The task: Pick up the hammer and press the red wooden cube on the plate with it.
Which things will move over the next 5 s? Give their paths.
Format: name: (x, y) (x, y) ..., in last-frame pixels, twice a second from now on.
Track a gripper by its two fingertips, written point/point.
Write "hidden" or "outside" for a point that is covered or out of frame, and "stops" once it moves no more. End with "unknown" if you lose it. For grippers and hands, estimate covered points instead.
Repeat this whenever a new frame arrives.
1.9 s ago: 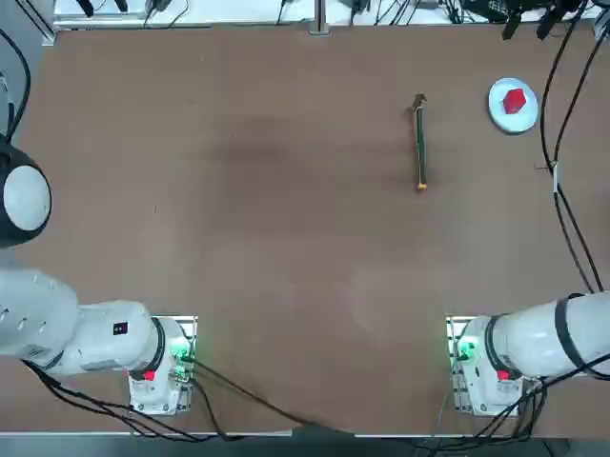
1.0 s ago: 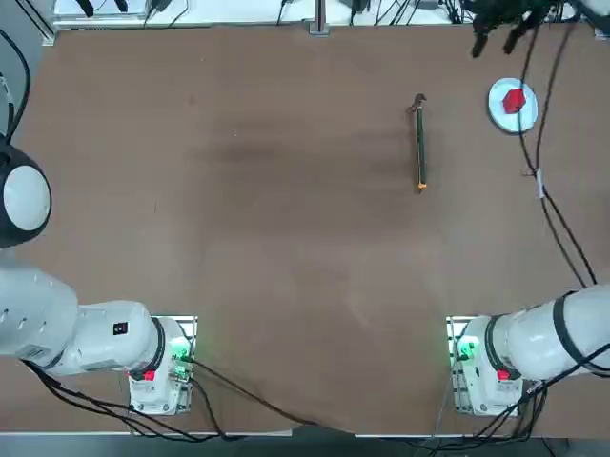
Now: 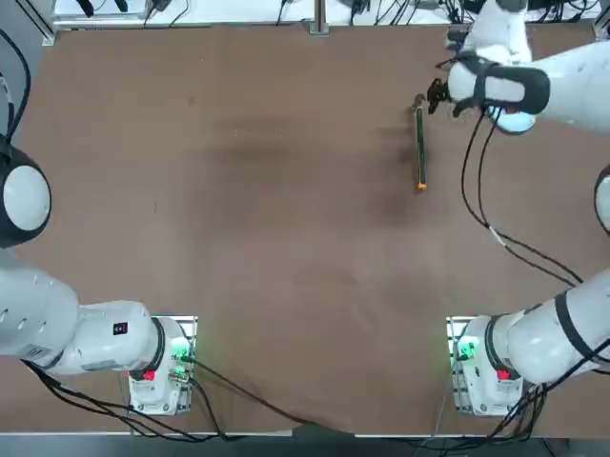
hammer with dark green handle and orange tip: (420, 142) (420, 142) (420, 142) (420, 140) (419, 132) (453, 108) (507, 95) (534, 105) (532, 117) stops
right gripper: (430, 113)/(455, 116) (419, 118)/(442, 121) (413, 121)/(428, 124) (414, 120)/(422, 122) (417, 115)/(424, 116) (449, 92)/(457, 94) (499, 80)/(509, 82) (527, 91)/(536, 92) (526, 103)/(534, 104) stops

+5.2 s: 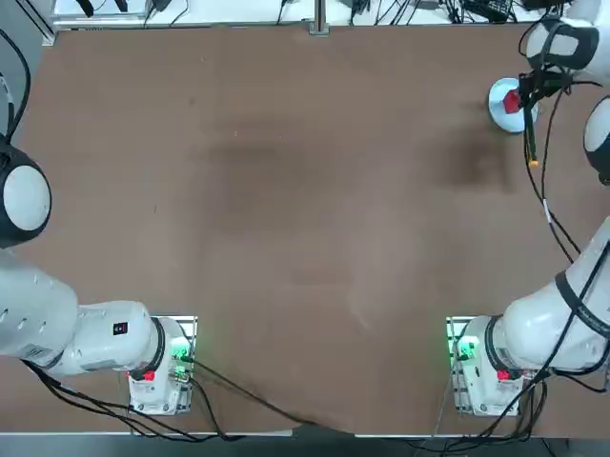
hammer with dark green handle and orange tip: (529, 121) (533, 115) (535, 114) (527, 113) (510, 98) (464, 116) (417, 134) (415, 136) (413, 137) stops
right gripper: (522, 107)/(531, 108) (526, 101)/(535, 102) (527, 99)/(537, 100) (519, 100)/(528, 100) (498, 84)/(507, 84) (454, 102)/(463, 102) (410, 120)/(418, 120) (409, 111)/(423, 111) (409, 102)/(427, 102) (408, 93)/(432, 93) (442, 60)/(468, 60)

